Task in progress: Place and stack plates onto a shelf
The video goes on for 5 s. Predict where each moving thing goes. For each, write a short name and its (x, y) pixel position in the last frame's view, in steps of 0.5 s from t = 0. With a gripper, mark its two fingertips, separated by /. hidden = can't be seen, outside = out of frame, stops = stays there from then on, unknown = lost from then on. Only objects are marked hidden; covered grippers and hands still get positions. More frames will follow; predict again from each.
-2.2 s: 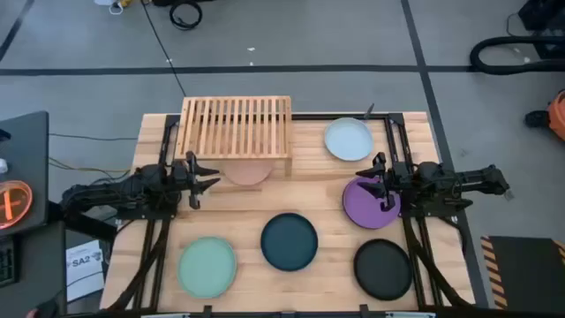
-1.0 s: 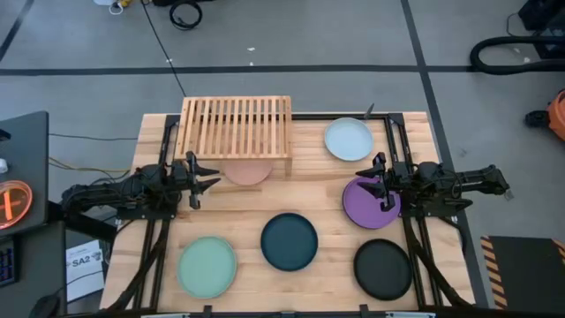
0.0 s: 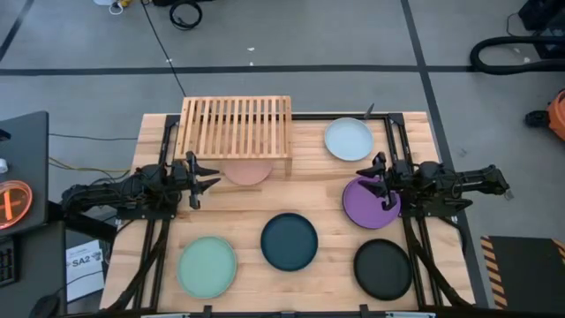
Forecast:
light blue plate: (349, 139) (349, 139) (349, 139) (349, 139) (349, 139) (349, 139) (349, 136) (350, 129) (350, 123) (332, 107) (311, 126)
robot's left gripper: (220, 173)/(221, 179) (220, 173)/(221, 179) (220, 173)/(221, 179) (220, 173)/(221, 179) (220, 173)/(221, 179) (220, 173)/(221, 179) (220, 173)/(221, 179) (220, 173)/(221, 179) (215, 167)/(216, 173) (214, 163)/(215, 169) (237, 151)/(238, 158)
robot's right gripper: (358, 180)/(356, 172) (358, 162)/(359, 154) (342, 150)/(346, 143) (334, 151)/(338, 144) (336, 157)/(341, 151) (339, 161)/(344, 155) (342, 162)/(344, 158) (344, 154)/(344, 153) (340, 139)/(341, 139) (326, 130)/(326, 130) (316, 153)/(316, 153)

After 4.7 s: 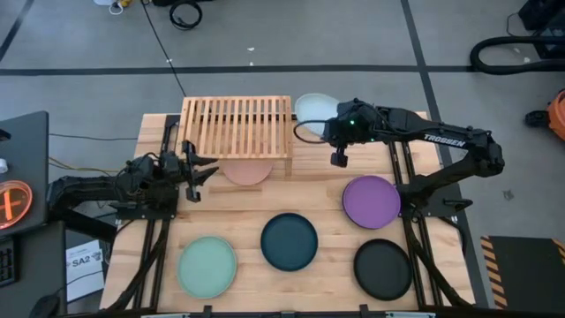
light blue plate: (320, 115) (305, 133) (303, 148) (300, 158) (298, 163) (296, 165) (294, 166) (293, 160) (278, 146) (255, 131) (233, 115)
robot's left gripper: (220, 160)/(221, 167) (254, 148)/(255, 155) (281, 153)/(281, 160) (284, 169)/(282, 176) (280, 173)/(278, 180) (279, 178)/(277, 183) (277, 185)/(276, 187) (277, 184)/(277, 185) (279, 177)/(279, 177) (275, 153)/(275, 153) (250, 139)/(250, 139)
robot's right gripper: (320, 139)/(320, 139) (315, 161)/(315, 160) (315, 174)/(315, 174) (317, 185)/(316, 185) (315, 190)/(315, 189) (313, 189)/(313, 188) (312, 188)/(311, 186) (311, 184)/(309, 179) (307, 185)/(303, 174) (305, 172)/(303, 159) (306, 173)/(304, 160)

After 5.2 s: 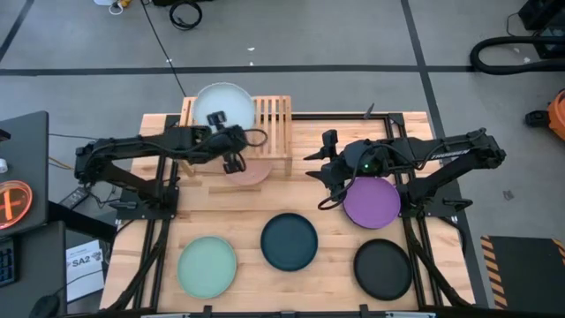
light blue plate: (223, 109) (206, 111) (197, 114) (200, 118) stops
robot's left gripper: (236, 136)/(236, 136) (209, 128)/(209, 128) (217, 135)/(217, 135) (217, 136)/(217, 136) (217, 136)/(217, 137) (216, 131)/(221, 138) (229, 117)/(234, 125) (236, 121)/(240, 130) (239, 127)/(243, 136) stops
robot's right gripper: (306, 173)/(304, 160) (306, 173)/(304, 160) (306, 173)/(304, 161) (306, 173)/(304, 161) (306, 173)/(304, 161) (306, 173)/(304, 161) (322, 170)/(322, 158) (352, 173)/(355, 163) (364, 176)/(366, 168) (373, 181)/(376, 173) (373, 178)/(376, 170)

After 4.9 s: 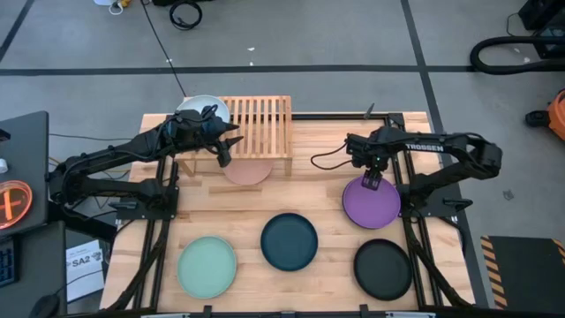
purple plate: (372, 201) (372, 201) (372, 201) (371, 198) (369, 192) (365, 186) (355, 187) (343, 198) (314, 183) (289, 162) (281, 122)
robot's left gripper: (240, 128)/(243, 137) (240, 128)/(243, 137) (240, 128)/(243, 137) (240, 128)/(243, 137) (240, 128)/(243, 137) (240, 128)/(243, 137) (240, 128)/(243, 137) (240, 128)/(243, 137) (244, 137)/(247, 146) (247, 146)/(249, 156) (250, 141)/(253, 151)
robot's right gripper: (373, 178)/(376, 169) (374, 180)/(376, 173) (376, 177)/(376, 177) (376, 173)/(376, 173) (378, 167)/(378, 167) (371, 161)/(371, 161) (360, 161)/(360, 161) (347, 171)/(347, 171) (324, 163)/(324, 163) (305, 141)/(305, 141) (306, 102)/(306, 102)

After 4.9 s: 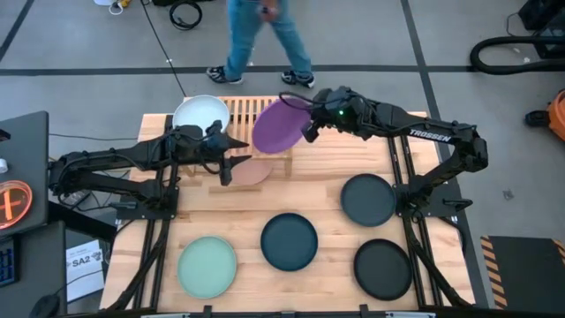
purple plate: (282, 125) (278, 107) (267, 105) (261, 105) (257, 104) (254, 105) (240, 104) (215, 100) (205, 101) (207, 106) (208, 112)
robot's left gripper: (250, 145)/(252, 155) (244, 117)/(250, 126) (237, 104)/(244, 112) (230, 97)/(234, 100) (231, 98)/(232, 98) (231, 99)/(232, 99) (211, 91)/(212, 91) (181, 86)/(181, 86) (186, 93)/(186, 93) (186, 97)/(187, 97) (185, 97)/(188, 98)
robot's right gripper: (306, 107)/(306, 107) (305, 93)/(305, 92) (295, 91)/(295, 91) (290, 95)/(291, 95) (285, 102)/(288, 98) (298, 116)/(304, 106) (325, 116)/(330, 106) (317, 122)/(322, 113) stops

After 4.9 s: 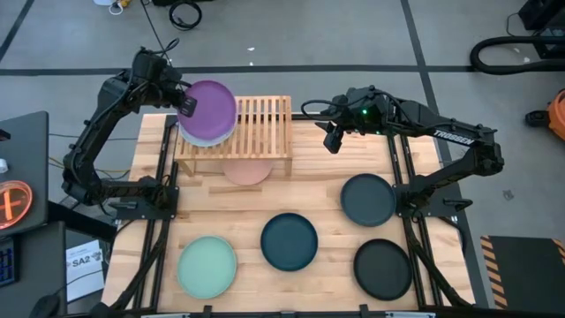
purple plate: (207, 110) (209, 120) stops
robot's left gripper: (186, 97)/(187, 98) (184, 96)/(189, 99) (184, 96)/(191, 100) (209, 116)/(214, 121) (227, 164)/(228, 171) (223, 217)/(222, 225) (215, 229)/(216, 237) (215, 230)/(216, 237) (215, 233)/(215, 240) stops
robot's right gripper: (315, 124)/(320, 114) (315, 124)/(320, 114) (315, 124)/(320, 114) (315, 124)/(320, 114) (313, 129)/(317, 120) (309, 158)/(311, 148) (312, 181)/(311, 169) (300, 195)/(299, 184) (286, 207)/(286, 196) stops

